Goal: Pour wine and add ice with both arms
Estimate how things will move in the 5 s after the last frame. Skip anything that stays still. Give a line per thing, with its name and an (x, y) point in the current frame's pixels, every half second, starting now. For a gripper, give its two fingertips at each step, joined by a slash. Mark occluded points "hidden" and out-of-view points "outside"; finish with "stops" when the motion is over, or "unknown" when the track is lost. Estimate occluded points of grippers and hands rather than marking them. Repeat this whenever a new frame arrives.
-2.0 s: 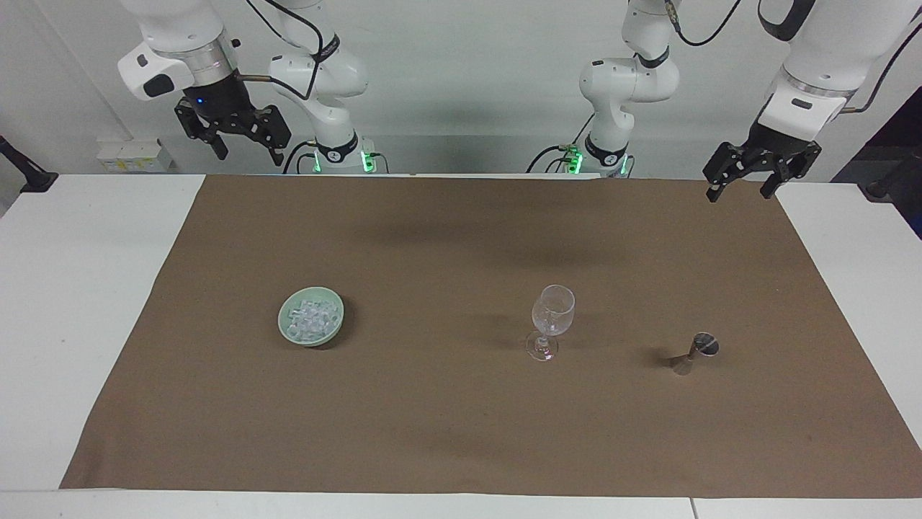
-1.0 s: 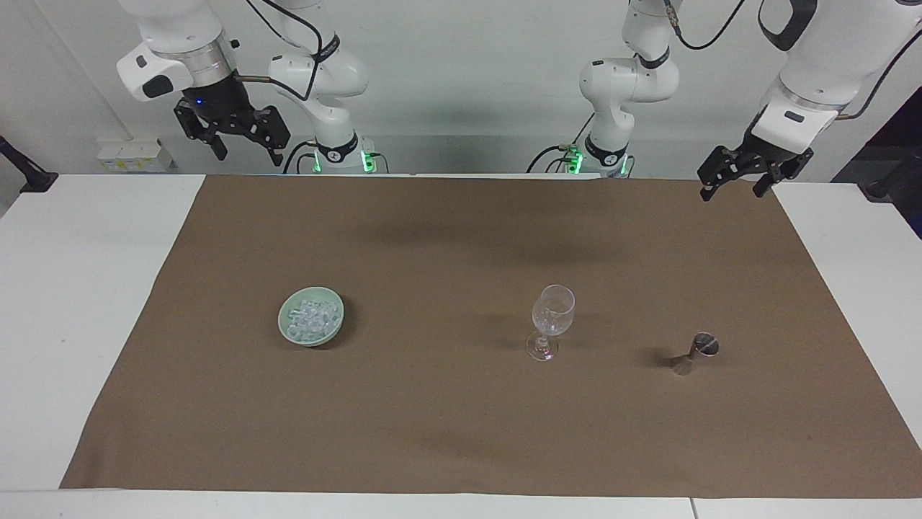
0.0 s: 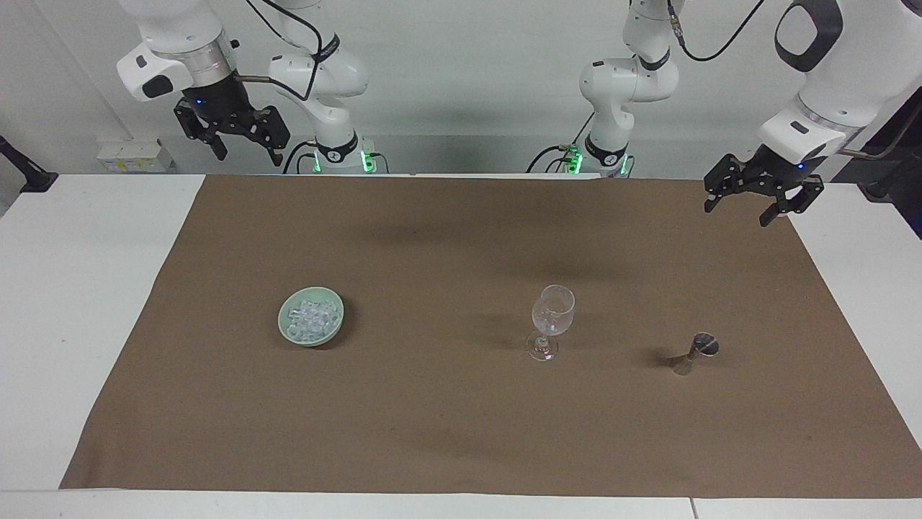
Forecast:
robot's left gripper: (710, 209)/(761, 222) (733, 217)/(775, 244) (739, 244)/(768, 284) (739, 263)/(764, 306) (731, 285)/(754, 327) (709, 308)/(731, 348) (690, 324)/(710, 364) (685, 335)/(705, 370) (685, 343)/(702, 371) (685, 350)/(696, 368) (688, 355)/(694, 364)

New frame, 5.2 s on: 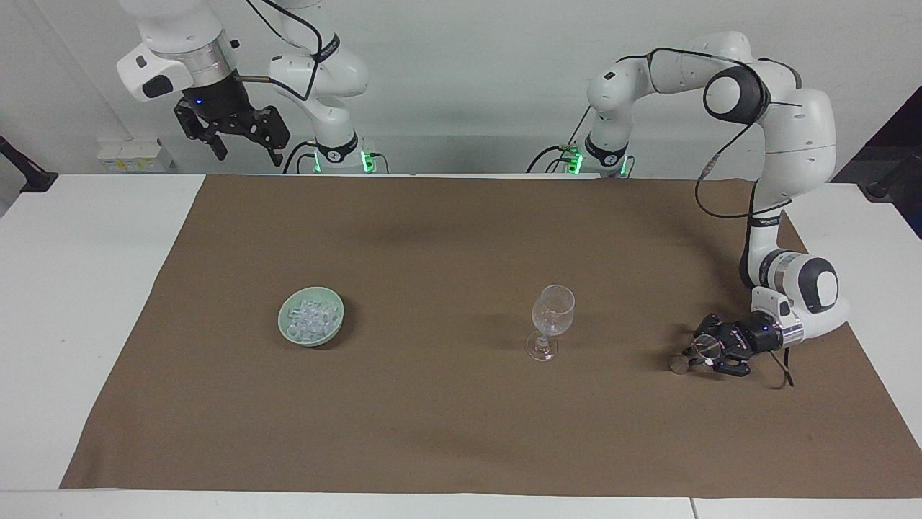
metal jigger: (696, 355) (697, 341) (661, 316) (632, 307) (613, 302) (615, 297) (607, 294) (597, 293) stops
robot's left gripper: (687, 355)/(692, 364) (689, 346)/(695, 355) (657, 319)/(661, 329) (618, 306)/(620, 316) (609, 306)/(611, 316) (613, 298)/(615, 308) (601, 297)/(603, 307) (592, 294)/(594, 304) stops

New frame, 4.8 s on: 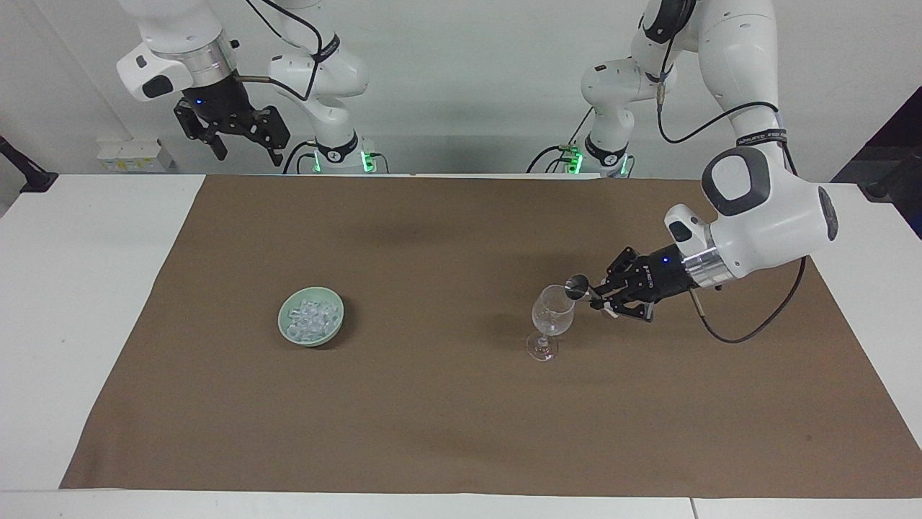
metal jigger: (591, 296) (591, 294) (592, 294) (592, 293) (594, 294) (597, 291) (603, 291) (608, 291) stops
robot's left gripper: (593, 296)/(594, 306) (594, 295)/(596, 305) (593, 294)/(595, 304) (590, 291)/(593, 301) (592, 293)/(595, 303) (596, 290)/(599, 299) (604, 291)/(608, 300) (611, 290)/(614, 299) stops

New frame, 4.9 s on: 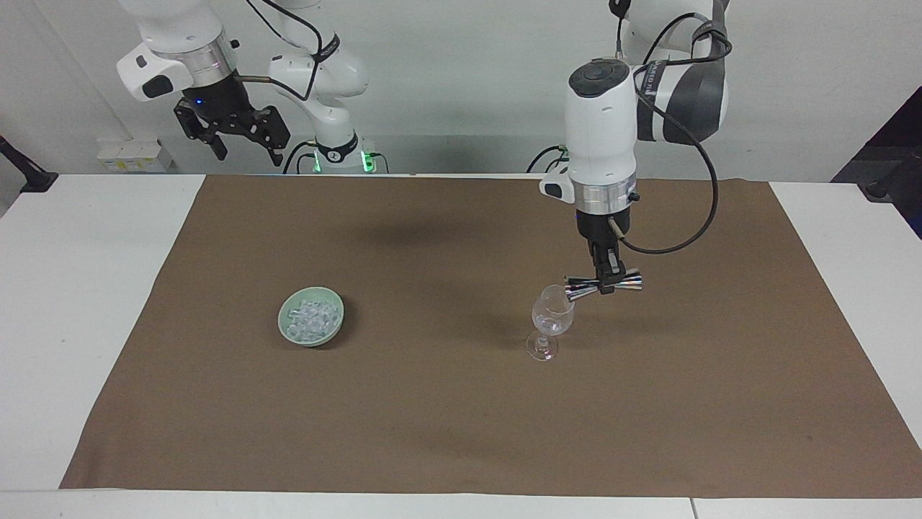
metal jigger: (604, 285) (628, 290) (637, 291) (663, 290) (682, 310) (708, 338) (722, 359) (713, 363) stops
robot's left gripper: (604, 283)/(608, 292) (627, 289)/(633, 298) (634, 290)/(638, 300) (662, 291)/(665, 301) (678, 311)/(680, 321) (721, 334)/(726, 344) (712, 362)/(718, 372) (706, 364)/(713, 373) (699, 364)/(705, 373) (699, 361)/(710, 376) (723, 335)/(744, 363)

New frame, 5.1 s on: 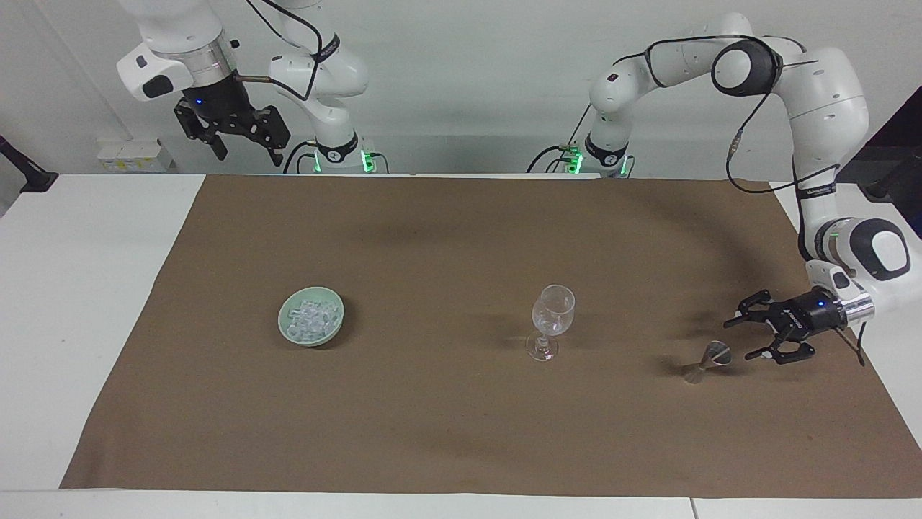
clear ice cube: (311, 313) (311, 313) (311, 313) (311, 313) (311, 313) (311, 313) (311, 313) (311, 313) (311, 313) (304, 314) (316, 284)
robot's left gripper: (727, 328)/(748, 357) (727, 291)/(745, 324) (725, 252)/(754, 284) (687, 230)/(725, 253) (693, 209)/(741, 216) (701, 206)/(752, 209) (705, 202)/(757, 205) (704, 205)/(755, 208) (701, 207)/(752, 212) (706, 208)/(756, 212) (714, 212)/(763, 215)
robot's right gripper: (226, 156)/(277, 162) (225, 156)/(277, 162) (210, 174)/(261, 181) (233, 222)/(280, 227) (266, 273)/(308, 277) (281, 302)/(321, 305) (293, 309)/(326, 311) (298, 311)/(323, 313) (306, 312)/(317, 313) (300, 315)/(312, 316) (305, 286)/(318, 286)

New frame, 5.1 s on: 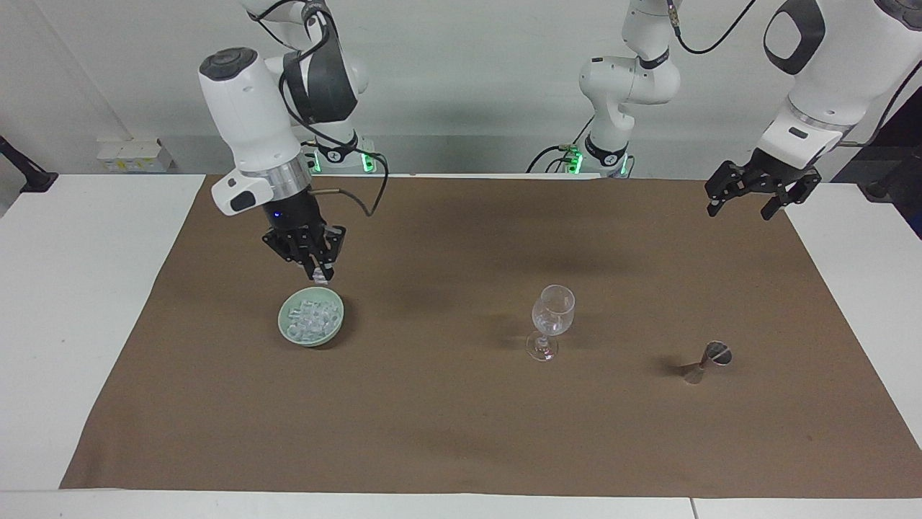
clear ice cube: (320, 277) (426, 269) (510, 263) (551, 253) (561, 264) (566, 280) (561, 287) (560, 288) (554, 300) (548, 319) (549, 321)
robot's left gripper: (714, 213)/(763, 216) (711, 214)/(761, 217) (712, 214)/(763, 217) (712, 218)/(761, 220) (715, 220)/(764, 222) (727, 219)/(778, 219) (729, 226)/(779, 227) (737, 227)/(787, 227) stops
robot's right gripper: (316, 277)/(329, 277) (417, 267)/(429, 266) (513, 263)/(525, 261) (548, 252)/(561, 250) (554, 265)/(568, 262) (562, 282)/(575, 280) (557, 289)/(570, 286) (555, 290)/(569, 287) (554, 291)/(569, 288) (548, 292)/(572, 287) (488, 284)/(538, 279)

